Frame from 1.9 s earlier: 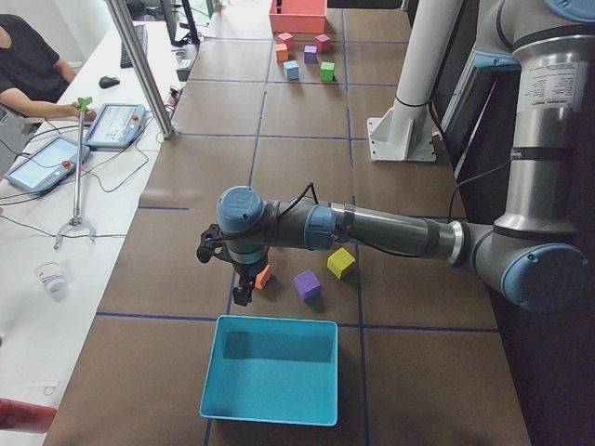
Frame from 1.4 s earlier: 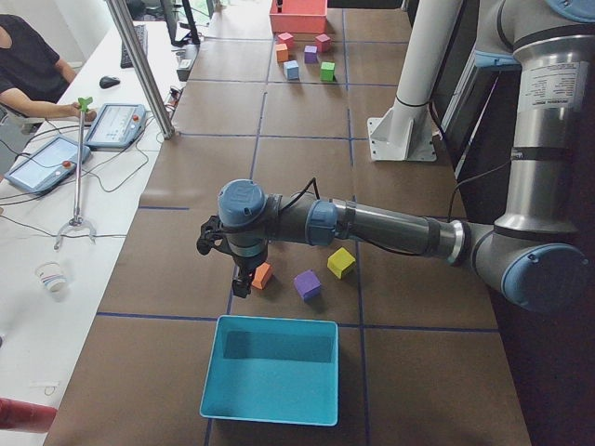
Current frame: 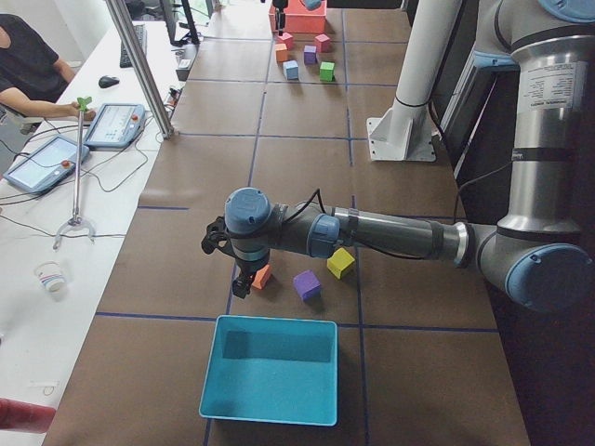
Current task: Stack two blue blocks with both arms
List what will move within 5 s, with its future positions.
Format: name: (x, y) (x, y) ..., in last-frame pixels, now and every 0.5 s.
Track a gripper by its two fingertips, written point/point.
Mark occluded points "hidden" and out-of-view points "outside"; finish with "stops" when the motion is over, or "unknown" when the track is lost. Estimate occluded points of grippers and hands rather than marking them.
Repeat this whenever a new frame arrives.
light blue block: (291, 70) (291, 70) (291, 70) (291, 70) (291, 70) (290, 72) (288, 83) (287, 103) (287, 124) (287, 131) (287, 131)
robot's left gripper: (248, 292)/(264, 262) (250, 286)/(265, 257) (251, 286)/(264, 256) (251, 285)/(264, 255) (251, 285)/(264, 255) (251, 284)/(264, 255) (250, 279)/(264, 250) stops
robot's right gripper: (282, 38)/(279, 32) (284, 63)/(282, 56) (290, 70)/(286, 62) (292, 69)/(288, 61) (296, 74)/(291, 66) (294, 77)/(291, 71) (289, 91)/(288, 86) (287, 127)/(288, 120) (287, 138)/(289, 130) stops

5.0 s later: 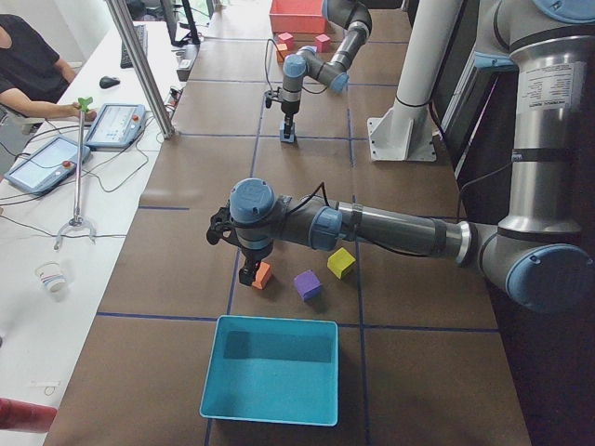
robot's left gripper: (253, 279)/(266, 249) (252, 278)/(266, 248) (253, 278)/(266, 248) (249, 269)/(260, 239) (255, 225)/(261, 200) (258, 221)/(266, 201) (253, 224)/(268, 208) (253, 229)/(269, 213) (255, 233)/(270, 217) (257, 235)/(272, 219) (261, 237)/(276, 222)
robot's right gripper: (288, 139)/(289, 132) (288, 140)/(290, 130) (286, 124)/(287, 112) (283, 75)/(285, 68) (275, 53)/(277, 45) (275, 49)/(276, 40) (274, 53)/(275, 44) stops

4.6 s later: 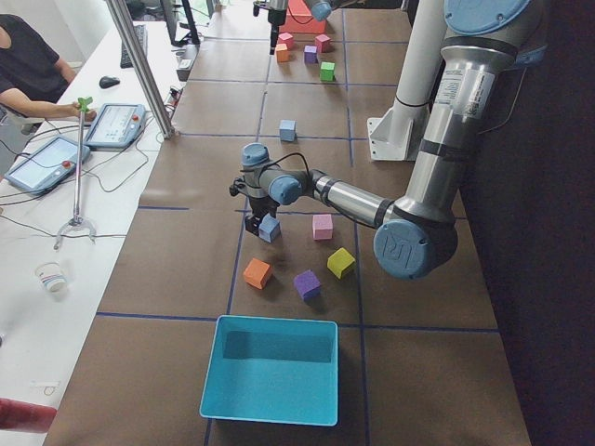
light blue block: (268, 228) (267, 222) (266, 217) (265, 183) (279, 153) (288, 130) (288, 124) (287, 119) stops
robot's left gripper: (258, 235)/(273, 219) (262, 237)/(276, 223) (263, 230)/(272, 220) (261, 189)/(266, 178) (275, 155)/(277, 144) (287, 136)/(288, 127) (284, 127)/(286, 118) stops

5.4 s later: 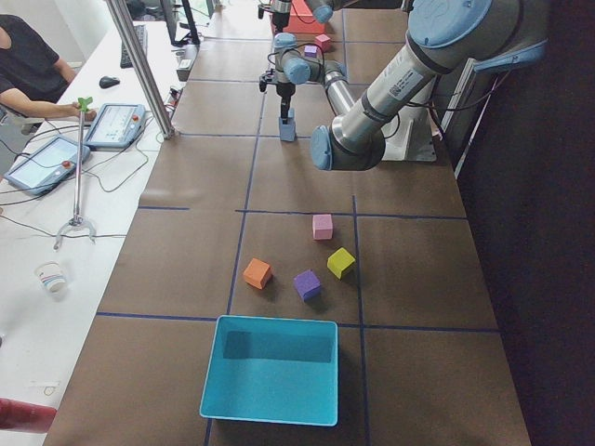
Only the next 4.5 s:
robot's left gripper: (285, 124)/(287, 111) (275, 114)/(277, 98) (266, 122)/(269, 104) (250, 169)/(259, 149) (244, 247)/(260, 222) (251, 300)/(266, 269) (255, 301)/(264, 269) (261, 304)/(269, 271) stops
robot's right gripper: (277, 56)/(278, 47) (277, 56)/(278, 47) (274, 50)/(274, 41) (271, 25)/(270, 18) (279, 8)/(278, 1) (283, 2)/outside stops

